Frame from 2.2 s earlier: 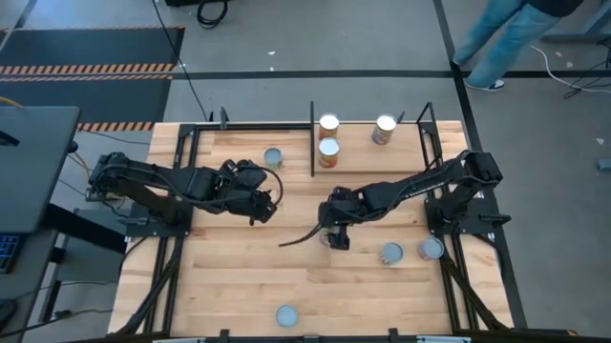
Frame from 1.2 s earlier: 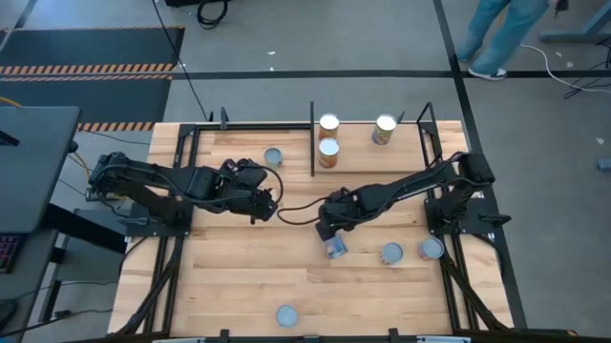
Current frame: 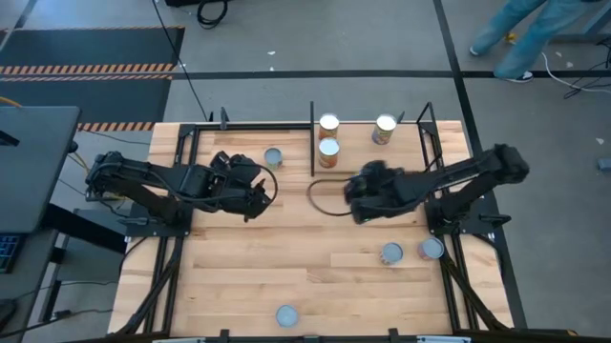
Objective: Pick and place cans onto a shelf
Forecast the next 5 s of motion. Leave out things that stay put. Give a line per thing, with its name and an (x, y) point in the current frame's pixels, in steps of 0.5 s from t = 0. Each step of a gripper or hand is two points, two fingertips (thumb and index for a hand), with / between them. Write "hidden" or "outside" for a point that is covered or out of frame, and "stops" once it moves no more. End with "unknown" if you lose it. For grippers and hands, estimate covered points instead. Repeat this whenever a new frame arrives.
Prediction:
robot's left gripper: (251, 166)/(264, 179) (260, 171)/(271, 185) (261, 172)/(271, 187) (261, 168)/(271, 182) (261, 168)/(272, 182) (261, 168)/(272, 182) (261, 168)/(272, 182) (265, 168)/(276, 182) stops
robot's right gripper: (353, 177)/(372, 171) (380, 146)/(400, 146) (385, 145)/(404, 146) (387, 143)/(410, 146) (375, 142)/(397, 142) (371, 137)/(393, 136) (375, 137)/(398, 136) (382, 147)/(392, 147) (379, 148)/(381, 148) stops

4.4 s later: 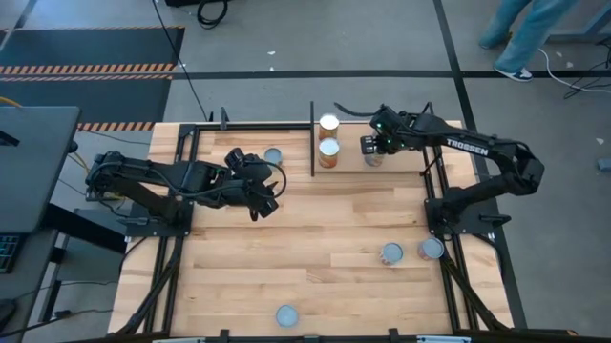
robot's left gripper: (266, 167)/(276, 182) (266, 167)/(276, 182) (267, 169)/(277, 184) (267, 173)/(277, 188) (267, 173)/(277, 188) (267, 173)/(277, 188) (267, 172)/(277, 187) (270, 171)/(281, 185) (273, 174)/(284, 189) (274, 176)/(284, 190) (254, 193)/(260, 208)
robot's right gripper: (379, 147)/(379, 147) (385, 148)/(385, 148) (383, 149)/(384, 149) (386, 147)/(386, 147) (385, 147)/(386, 147) (385, 147)/(385, 147) (371, 148)/(371, 148) (372, 243)/(372, 238) (391, 265)/(387, 240) (398, 268)/(393, 242) (393, 264)/(390, 242)

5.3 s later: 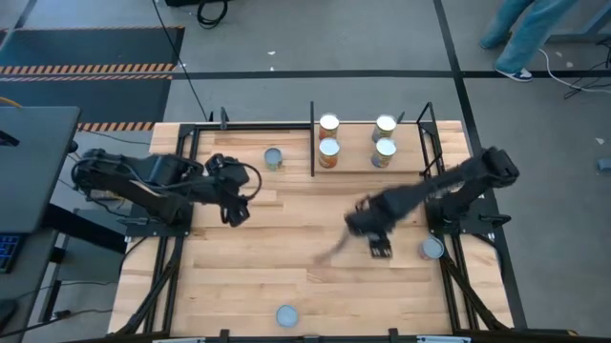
hand on the right: outside outside (399, 340)/(412, 322) (393, 317)/(406, 304) (391, 313)/(404, 298) (401, 317)/(415, 303) outside outside outside outside outside
robot's left gripper: (246, 181)/(254, 197) (248, 171)/(255, 187) (265, 146)/(273, 161) (257, 121)/(267, 134) (256, 121)/(266, 134) (256, 122)/(266, 134) (260, 129)/(269, 143) (265, 168)/(269, 185) (270, 187)/(275, 203) (285, 204)/(292, 219) (288, 192)/(295, 208)
robot's right gripper: (375, 244)/(375, 226) (361, 166)/(365, 149) (359, 140)/(361, 124) (356, 139)/(358, 124) (355, 139)/(358, 121) (355, 130)/(360, 112) (351, 164)/(356, 142) (404, 260)/(407, 234) (431, 258)/(428, 234) stops

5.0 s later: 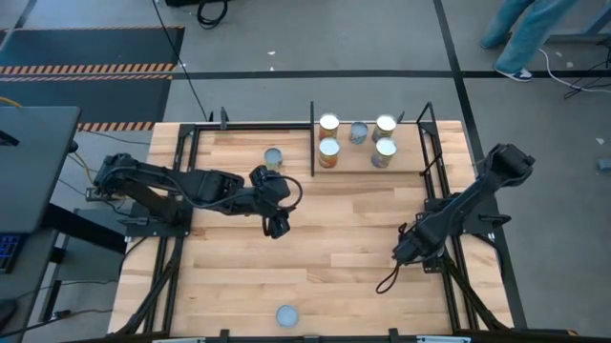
hand on the right: outside outside outside outside outside outside outside (389, 341)/(399, 325) (390, 341)/(399, 325) (395, 341)/(406, 335) outside
robot's left gripper: (288, 192)/(295, 208) (278, 179)/(284, 195) (264, 167)/(271, 183) (262, 171)/(269, 187) (261, 168)/(269, 183) (261, 168)/(269, 183) (261, 169)/(269, 183) (259, 171)/(267, 185) (259, 171)/(268, 185) (265, 163)/(271, 178) (261, 130)/(270, 143)
robot's right gripper: (433, 260)/(430, 236) (413, 238)/(411, 219) (364, 177)/(362, 159) (363, 163)/(362, 147) (361, 164)/(359, 147) (362, 163)/(362, 143) (355, 152)/(359, 133) (356, 151)/(356, 132) (360, 151)/(359, 131) (364, 150)/(362, 129) (357, 138)/(365, 114)

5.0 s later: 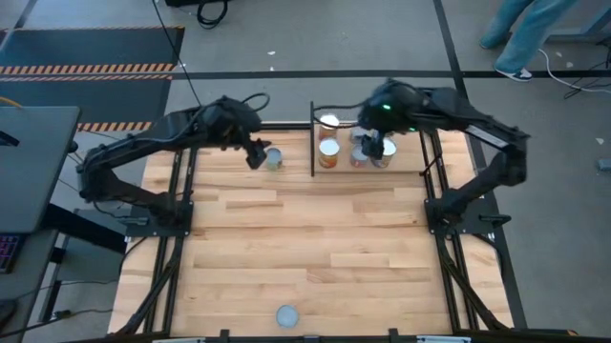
short can with green label: (273, 159) (273, 159) (275, 163) (280, 171) (288, 191) (294, 205) (294, 205) (294, 205) (294, 205) hidden hidden
robot's left gripper: (261, 130)/(270, 143) (263, 145)/(273, 157) (268, 149)/(279, 162) (272, 153)/(283, 165) (290, 185)/(295, 200) (297, 209)/(299, 227) (254, 190)/(261, 206) (242, 188)/(250, 202) (244, 188)/(252, 203) (254, 189)/(262, 203) (270, 190)/(279, 203)
robot's right gripper: (357, 138)/(365, 114) (361, 156)/(370, 132) (349, 150)/(357, 126) (341, 153)/(348, 128) (338, 164)/(342, 138) (325, 221)/(323, 196) (300, 217)/(300, 191) (288, 211)/(288, 188) (291, 215)/(292, 195) (313, 191)/(312, 174) (389, 135)/(389, 117)

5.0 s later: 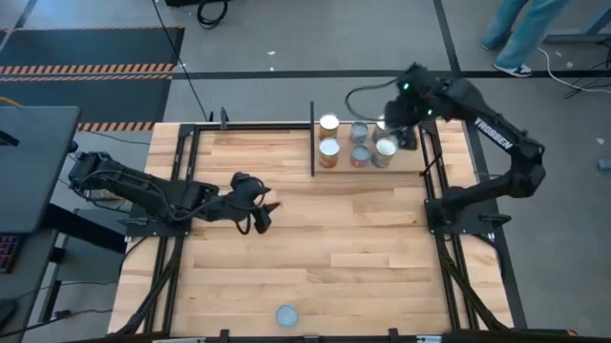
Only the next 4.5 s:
short can with green label: hidden hidden (411, 115) (409, 118) (408, 127) stops
hand on the left: outside outside outside outside (416, 338)/(404, 322) (418, 333)/(404, 312) (419, 331)/(405, 308) (420, 333)/(406, 311) stops
robot's left gripper: (270, 190)/(279, 203) (274, 177)/(283, 191) (273, 169)/(282, 182) (273, 166)/(281, 182) (266, 148)/(276, 162) (264, 140)/(273, 154) stops
robot's right gripper: (389, 135)/(389, 117) (400, 126)/(407, 111) (403, 107)/(421, 108) (410, 107)/(418, 122) (413, 120)/(417, 136) (411, 121)/(413, 136) stops

